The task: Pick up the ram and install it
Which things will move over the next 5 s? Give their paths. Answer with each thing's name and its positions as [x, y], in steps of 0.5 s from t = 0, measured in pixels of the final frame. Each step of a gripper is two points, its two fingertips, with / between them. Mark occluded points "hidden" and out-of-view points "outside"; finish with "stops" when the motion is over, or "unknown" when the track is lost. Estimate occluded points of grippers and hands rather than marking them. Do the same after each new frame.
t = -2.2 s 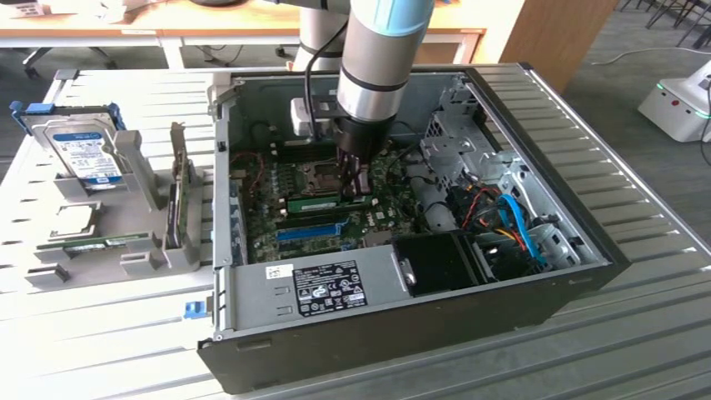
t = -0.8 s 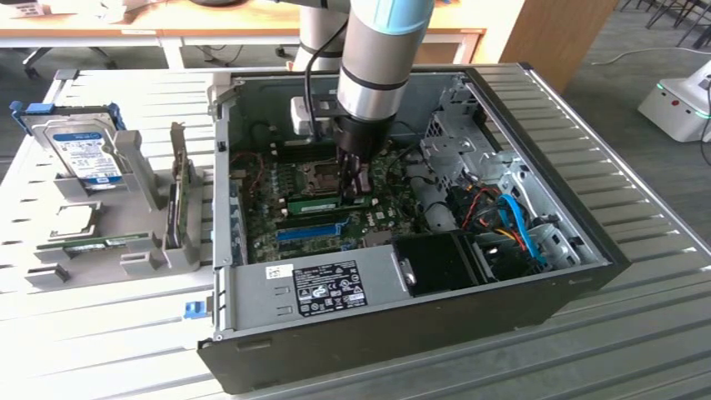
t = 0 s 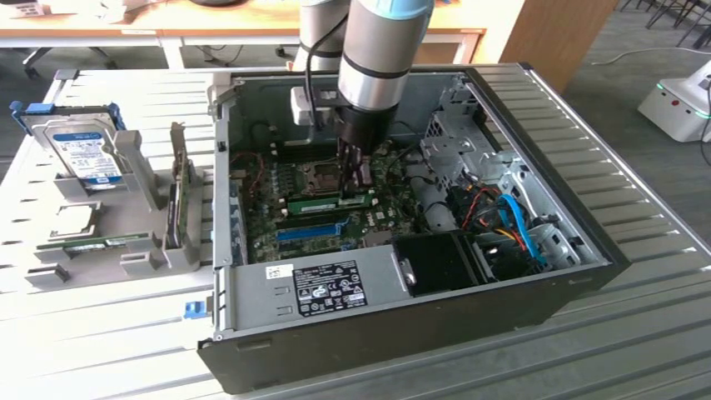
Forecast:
black robot gripper: [349, 198]/[347, 188] [350, 193]/[348, 183] [351, 187]/[349, 177] [352, 182]/[350, 172] [352, 177]/[350, 167] [354, 171]/[351, 161] [355, 166]/[352, 156] [356, 160]/[352, 152] [356, 157]/[352, 148] [356, 153]/[353, 145] [356, 150]/[353, 142]

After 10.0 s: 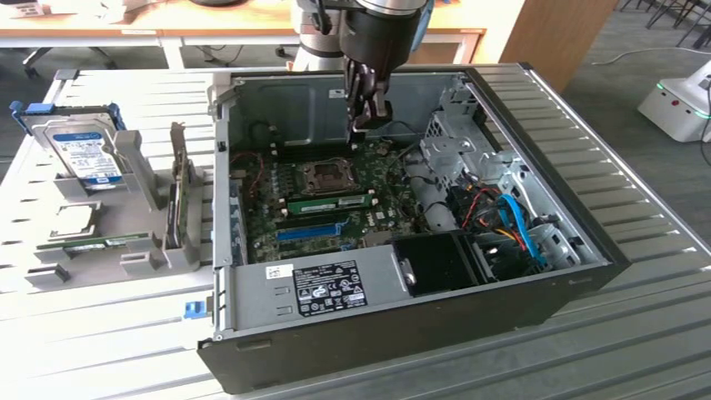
black robot gripper: [359, 136]/[357, 132] [364, 135]/[362, 131] [371, 134]/[369, 131] [378, 133]/[375, 130] [379, 133]/[377, 130] [380, 134]/[378, 130] [380, 136]/[377, 133] [379, 139]/[377, 136] [378, 143]/[376, 140] [377, 146]/[375, 143] [377, 150]/[374, 147]

